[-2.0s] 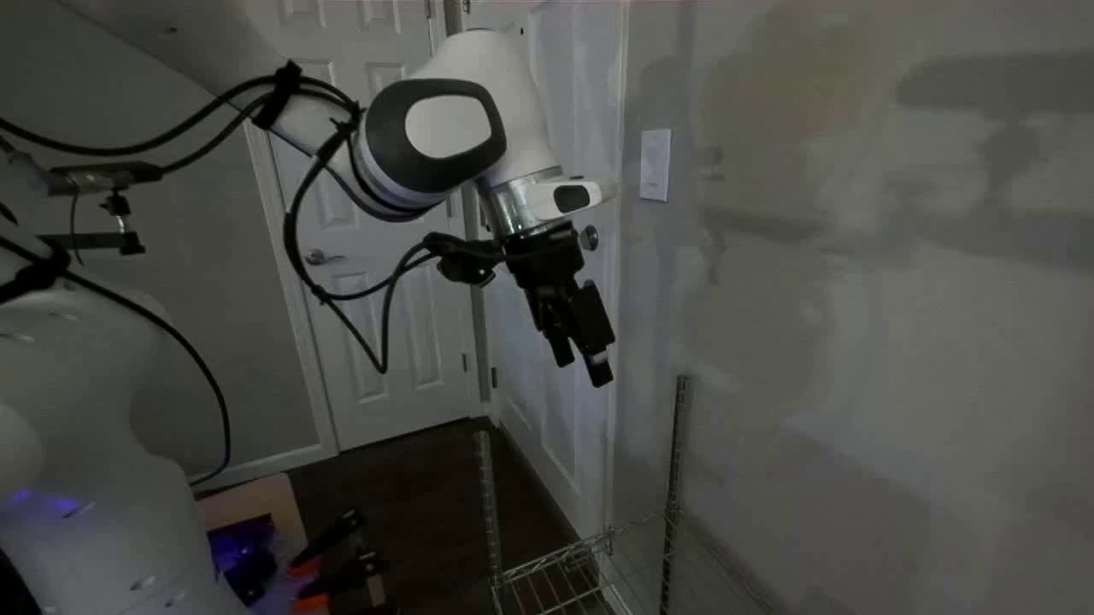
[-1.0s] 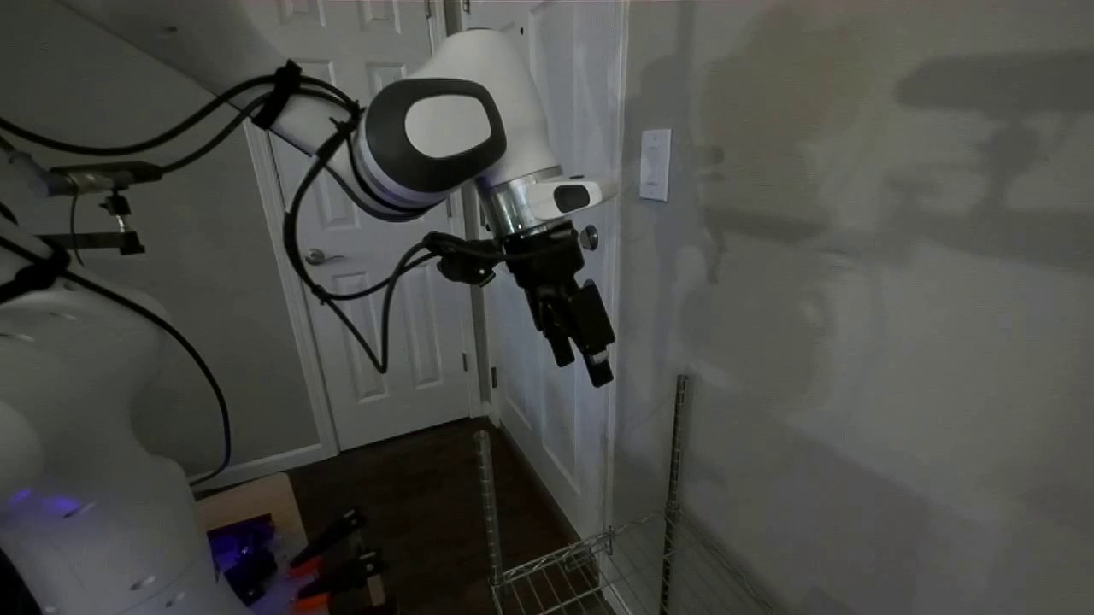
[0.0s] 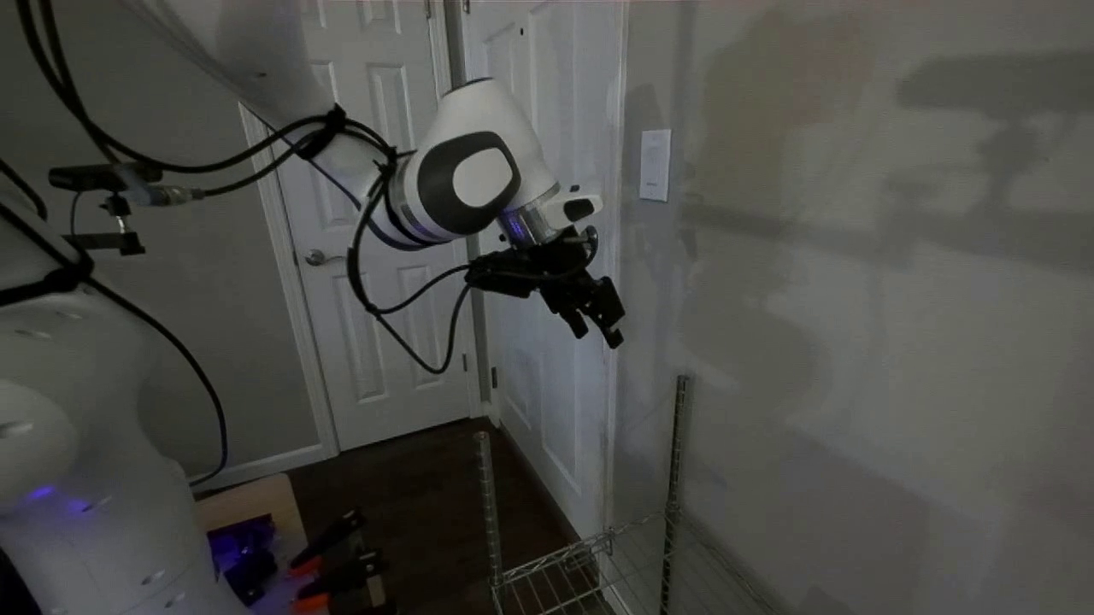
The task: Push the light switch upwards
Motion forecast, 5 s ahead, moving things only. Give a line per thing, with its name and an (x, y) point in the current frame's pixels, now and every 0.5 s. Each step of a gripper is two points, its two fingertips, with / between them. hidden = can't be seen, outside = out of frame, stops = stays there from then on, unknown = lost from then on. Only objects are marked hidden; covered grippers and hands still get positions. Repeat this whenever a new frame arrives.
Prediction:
gripper: (617, 344)/(585, 335) (614, 324)/(601, 321) (605, 314)/(603, 314) (616, 284)/(614, 284) (626, 260)/(624, 260) (599, 236)/(597, 237) (603, 204)/(601, 204) (613, 175)/(611, 175) (603, 167)/(601, 168) (620, 177)/(618, 178) (632, 184)/(630, 185)

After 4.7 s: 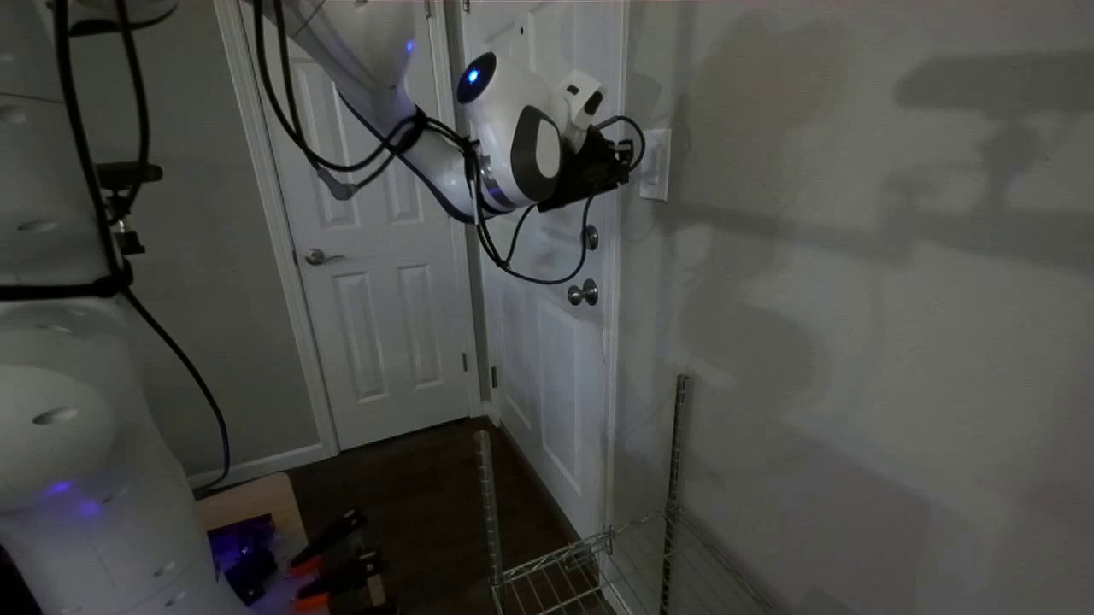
gripper: (626, 178)/(625, 179) (634, 184)/(632, 185) (634, 184)/(632, 184) (638, 156)/(636, 156) (624, 150)/(622, 151) (636, 158)/(634, 158) (654, 148)/(653, 148) (655, 155)/(653, 156) stops

